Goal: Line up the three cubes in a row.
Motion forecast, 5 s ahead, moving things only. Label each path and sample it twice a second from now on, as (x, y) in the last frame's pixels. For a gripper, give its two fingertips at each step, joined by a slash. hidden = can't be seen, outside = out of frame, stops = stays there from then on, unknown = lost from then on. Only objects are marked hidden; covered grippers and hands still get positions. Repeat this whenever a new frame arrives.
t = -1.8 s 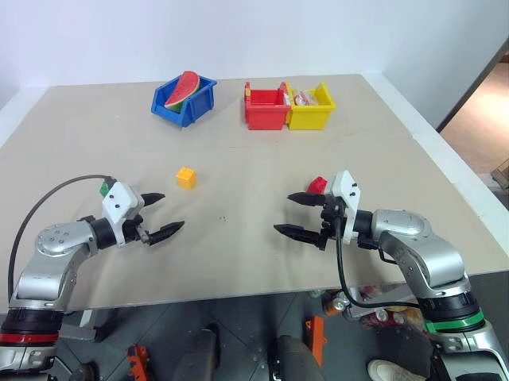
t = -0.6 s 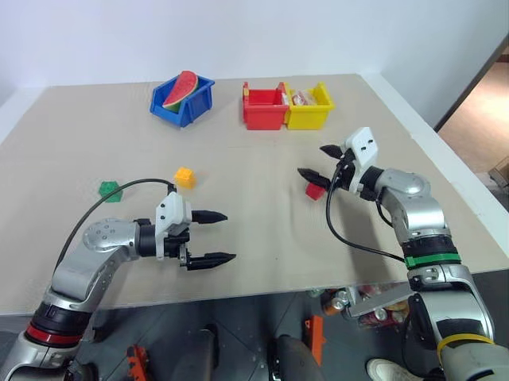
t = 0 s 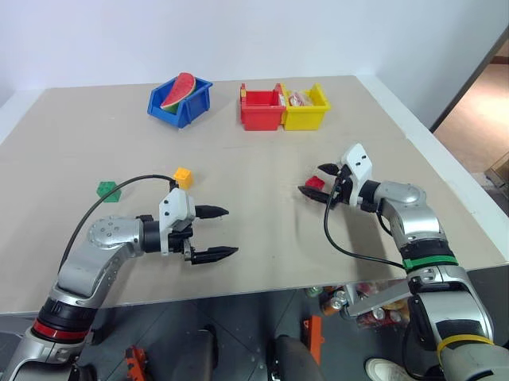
red cube: (316, 187) (312, 187) (266, 194) (248, 204) (248, 210) stops
green cube: (110, 191) (110, 191) (110, 191) (104, 192) (101, 193) (101, 193) (101, 193) (99, 193) (97, 193) (111, 194) (182, 204)
left gripper: (229, 212)/(239, 248) (229, 208)/(240, 244) (208, 209)/(225, 240) (194, 209)/(214, 238) (191, 207)/(212, 236) (131, 185)/(164, 202) (71, 174)/(113, 179) (66, 181)/(106, 183) (80, 189)/(110, 190) (100, 193)/(123, 196) (176, 198)/(192, 210)
right gripper: (317, 167)/(297, 187) (316, 179)/(303, 189) (265, 183)/(260, 199) (244, 192)/(242, 210) (241, 196)/(243, 222) (238, 171)/(236, 204) (241, 150)/(227, 183) (249, 143)/(229, 174) (255, 140)/(234, 171) (249, 150)/(233, 184) (246, 175)/(242, 214)

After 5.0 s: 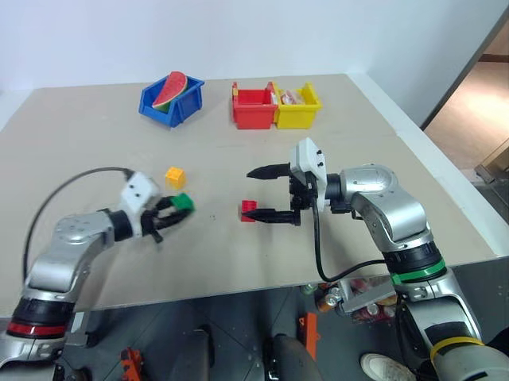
green cube: (182, 204) (207, 216) (210, 216) stops
yellow cube: (175, 178) (175, 178) (175, 178) (175, 178) (175, 178) (175, 178) (175, 178) (174, 177) (172, 177) (168, 179) (155, 187)
left gripper: (176, 198)/(192, 210) (204, 207)/(213, 224) (207, 207)/(216, 224) (210, 207)/(219, 224) (214, 205)/(221, 229) (209, 189)/(215, 222) (187, 153)/(204, 181) (177, 160)/(197, 180) (167, 168)/(190, 178) (159, 176)/(180, 178) (145, 185)/(166, 186)
right gripper: (246, 175)/(242, 214) (253, 173)/(248, 211) (253, 174)/(249, 212) (253, 174)/(249, 212) (254, 176)/(250, 213) (254, 177)/(251, 215) (255, 175)/(251, 213) (255, 166)/(248, 202) (255, 156)/(245, 190) (256, 152)/(244, 184) (258, 156)/(247, 189)

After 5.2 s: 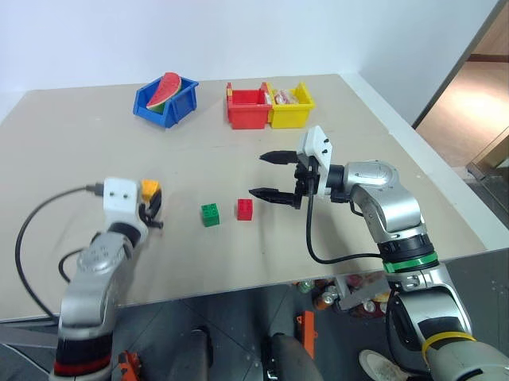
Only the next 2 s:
yellow cube: (150, 190) (157, 212) (170, 210) (170, 214) (175, 215)
left gripper: (139, 189)/(160, 189) (148, 210)/(166, 209) (161, 209)/(180, 209) (161, 212)/(179, 212) (157, 211)/(192, 213)
right gripper: (259, 157)/(248, 191) (256, 162)/(247, 195) (257, 162)/(247, 195) (254, 170)/(249, 206) (253, 170)/(248, 206)

